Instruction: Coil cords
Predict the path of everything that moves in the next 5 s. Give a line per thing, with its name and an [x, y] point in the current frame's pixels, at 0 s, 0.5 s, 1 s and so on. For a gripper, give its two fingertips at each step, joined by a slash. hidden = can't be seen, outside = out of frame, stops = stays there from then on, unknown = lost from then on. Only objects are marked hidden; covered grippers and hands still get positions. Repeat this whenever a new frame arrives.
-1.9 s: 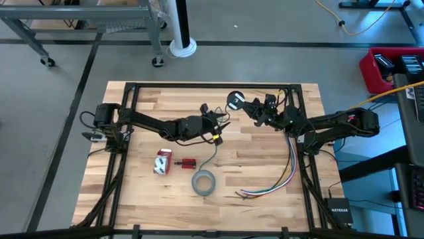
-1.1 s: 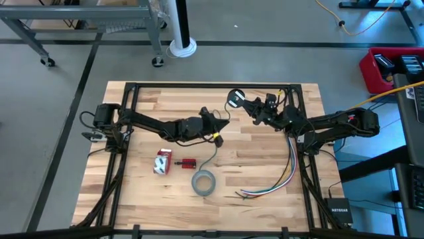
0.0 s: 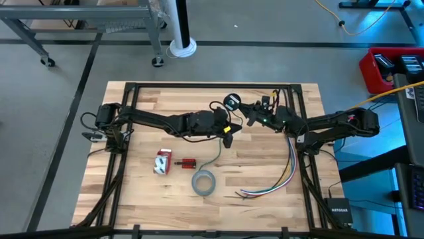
black spool: [232, 103] [230, 109] [229, 113] [228, 118] [228, 119] [227, 118] [228, 115] [229, 114] [229, 113] [229, 112] [231, 106]
robot's left gripper: [241, 127]/[241, 127] [240, 127]/[240, 127] [238, 128]/[238, 128] [235, 123]/[235, 123] [226, 113]/[226, 113] [215, 111]/[215, 111] [215, 114]/[215, 114] [213, 113]/[216, 117] [207, 113]/[210, 118] [211, 115]/[212, 117] [216, 121]/[216, 121]
robot's right gripper: [236, 103]/[236, 103] [234, 109]/[234, 109] [233, 113]/[233, 113] [232, 117]/[232, 117] [232, 119]/[232, 119] [231, 118]/[231, 118] [232, 113]/[232, 113] [232, 111]/[232, 111] [233, 110]/[233, 110] [233, 109]/[233, 109] [235, 103]/[235, 103]

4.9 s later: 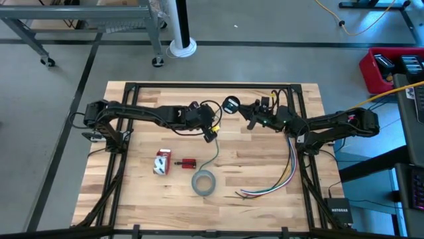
black spool: [231, 106] [232, 104] [231, 106] [231, 106] [231, 106] [231, 108] [229, 114] [228, 118] [228, 118] [228, 118] [227, 121]
green cord: [217, 135] [219, 135] [221, 136] [222, 136] [235, 140] [235, 140] [235, 141] [232, 140] stops
robot's left gripper: [213, 119]/[214, 120] [224, 126]/[224, 126] [232, 126]/[232, 126] [234, 128]/[234, 128] [239, 125]/[239, 125] [240, 120]/[240, 120] [241, 118]/[241, 118] [240, 112]/[240, 112] [234, 112]/[234, 112] [230, 115]/[230, 115] [226, 122]/[226, 122]
robot's right gripper: [235, 105]/[235, 105] [236, 103]/[236, 103] [235, 105]/[235, 105] [235, 105]/[235, 105] [235, 106]/[235, 106] [234, 109]/[234, 109] [233, 113]/[233, 113] [232, 116]/[232, 116] stops

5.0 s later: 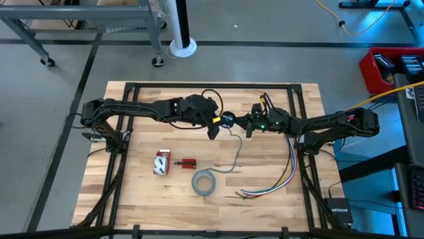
black spool: [227, 121] [227, 120] [227, 120] [227, 119] [228, 116] stops
green cord: [230, 140] [229, 139] [227, 138] [223, 137] [215, 134] [214, 133] [214, 133] [214, 133] [213, 133] stops
robot's left gripper: [226, 122]/[226, 122] [225, 117]/[225, 117] [220, 114]/[220, 114] [217, 115]/[217, 116] [213, 122]/[213, 123] [205, 124]/[205, 124] [204, 121]/[204, 121] [190, 122]/[193, 127] [201, 113]/[203, 119] [209, 116]/[211, 120] [201, 112]/[203, 114]

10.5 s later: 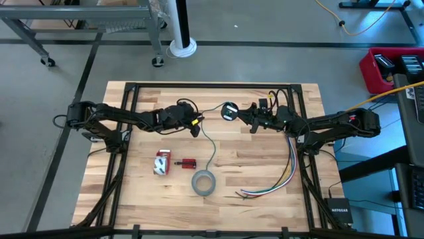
black spool: [229, 112] [229, 112] [231, 108] [232, 103] [233, 102] [233, 102] [233, 102] [232, 105] [230, 109] [229, 114] [228, 118]
green cord: [210, 129] [209, 129] [211, 129] [216, 130] [223, 130] [228, 131] [233, 129] [236, 135] [237, 138] [233, 137] [227, 131]
robot's left gripper: [202, 114]/[204, 117] [202, 112]/[204, 114] [206, 113]/[206, 113] [213, 120]/[213, 120] [233, 125]/[233, 125] [233, 135]/[233, 135] [238, 142]/[238, 142] [245, 135]/[245, 135] [241, 140]/[241, 140] [240, 128]/[240, 128] [231, 121]/[231, 121]
robot's right gripper: [233, 111]/[233, 111] [233, 111]/[233, 111] [235, 106]/[235, 106] [236, 102]/[236, 102] [237, 102]/[237, 102] [237, 100]/[237, 100] [237, 100]/[237, 100] [237, 102]/[237, 102] [234, 109]/[234, 109] [233, 114]/[233, 114] [232, 117]/[232, 117]

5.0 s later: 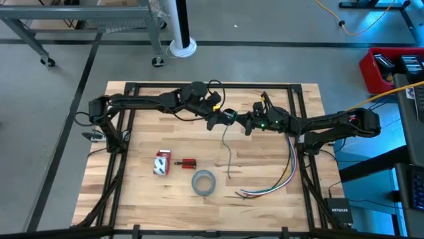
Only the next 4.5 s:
black spool: [228, 118] [228, 116] [227, 118] [229, 113] [230, 108] [230, 108] [232, 104] stops
green cord: [227, 131] [218, 127] [217, 127] [218, 127] [219, 127] [222, 127] [224, 125] [229, 123] [233, 124] [235, 126]
robot's left gripper: [231, 121]/[231, 121] [220, 113]/[220, 113] [218, 109]/[218, 109] [214, 117]/[214, 117] [215, 123]/[216, 124] [218, 125]/[219, 130] [219, 129]/[219, 130] [225, 127]/[225, 127] [229, 128]/[229, 128] [236, 132]/[236, 132]
robot's right gripper: [232, 117]/[232, 117] [232, 116]/[232, 116] [231, 117]/[231, 117] [233, 109]/[233, 109] [234, 107]/[234, 107] [234, 106]/[234, 106] [236, 103]/[236, 103] stops

